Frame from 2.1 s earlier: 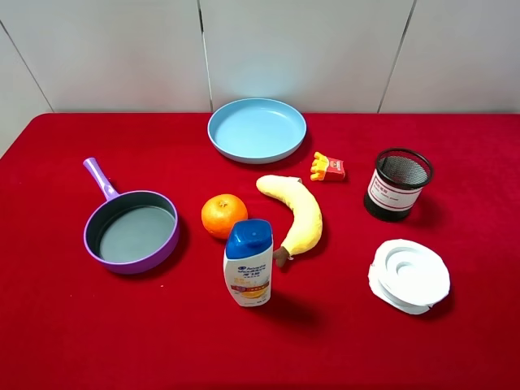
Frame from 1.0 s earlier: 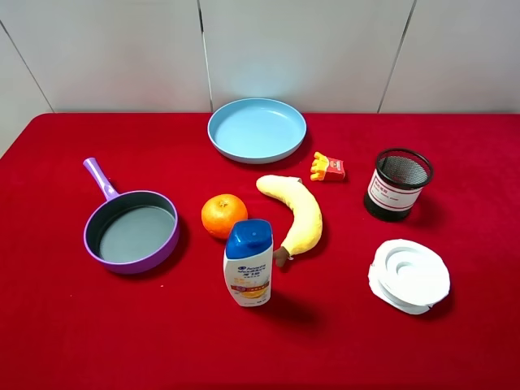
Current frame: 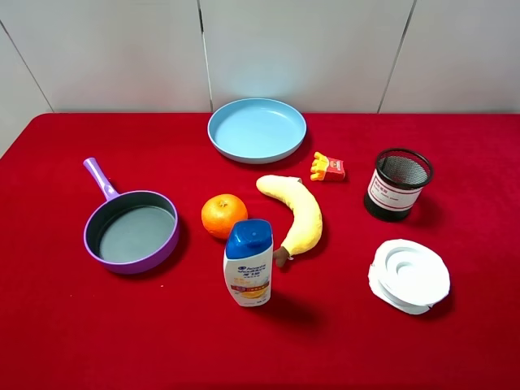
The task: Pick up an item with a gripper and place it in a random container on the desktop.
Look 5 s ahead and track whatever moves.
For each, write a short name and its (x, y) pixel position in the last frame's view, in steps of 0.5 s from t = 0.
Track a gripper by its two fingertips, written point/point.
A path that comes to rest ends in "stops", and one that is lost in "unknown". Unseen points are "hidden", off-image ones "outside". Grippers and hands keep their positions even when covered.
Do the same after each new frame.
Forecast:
black robot gripper: outside outside outside (460, 114)/(463, 99) (416, 110)/(426, 98) (368, 112)/(384, 101) (331, 120)/(346, 108) (319, 142)/(335, 126) (313, 165)/(329, 146) (301, 188)/(321, 168) (297, 208)/(317, 186)

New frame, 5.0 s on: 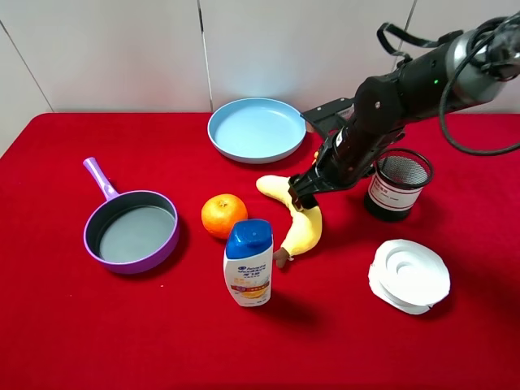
yellow plush banana: (297, 215) (295, 215) (293, 216) (295, 214) (296, 212) (297, 211) (298, 211) (304, 211) (305, 184) (303, 147) (295, 118)
black robot gripper: (297, 210)/(317, 188) (293, 214)/(315, 192) (289, 216)/(312, 193) (290, 212)/(308, 194) (290, 208)/(305, 195) (290, 206)/(303, 195) (291, 206)/(304, 194) (295, 202)/(309, 190) (295, 175)/(309, 163) (292, 137)/(306, 126) (285, 109)/(298, 98)

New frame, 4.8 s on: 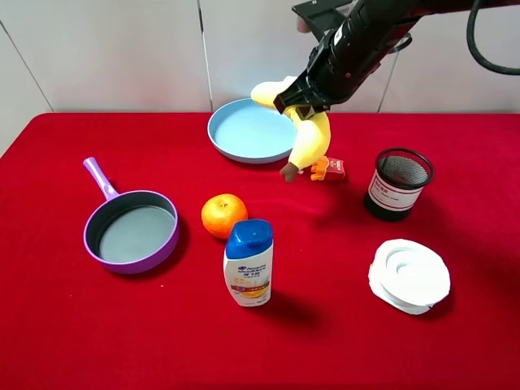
yellow plush banana: (298, 123) (289, 111) (281, 99) (270, 101) (265, 107) (273, 116) (273, 120) (273, 121) (274, 126) stops
black robot gripper: (288, 114)/(302, 102) (280, 102)/(293, 91) (271, 91)/(283, 81) (261, 94)/(273, 84) (257, 101)/(268, 91) (266, 112)/(277, 103) (266, 117)/(277, 108) (266, 118)/(277, 108) (263, 127)/(284, 109) (259, 132)/(293, 113) (263, 124)/(303, 108)

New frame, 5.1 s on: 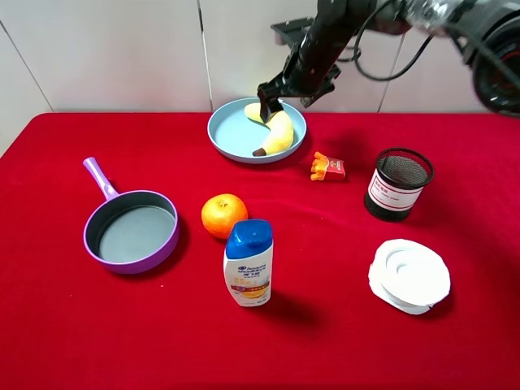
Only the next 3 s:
black robot gripper: (265, 121)/(305, 106) (279, 109)/(319, 87) (331, 142)/(364, 116) (403, 209)/(424, 201) (474, 276)/(484, 285) outside outside

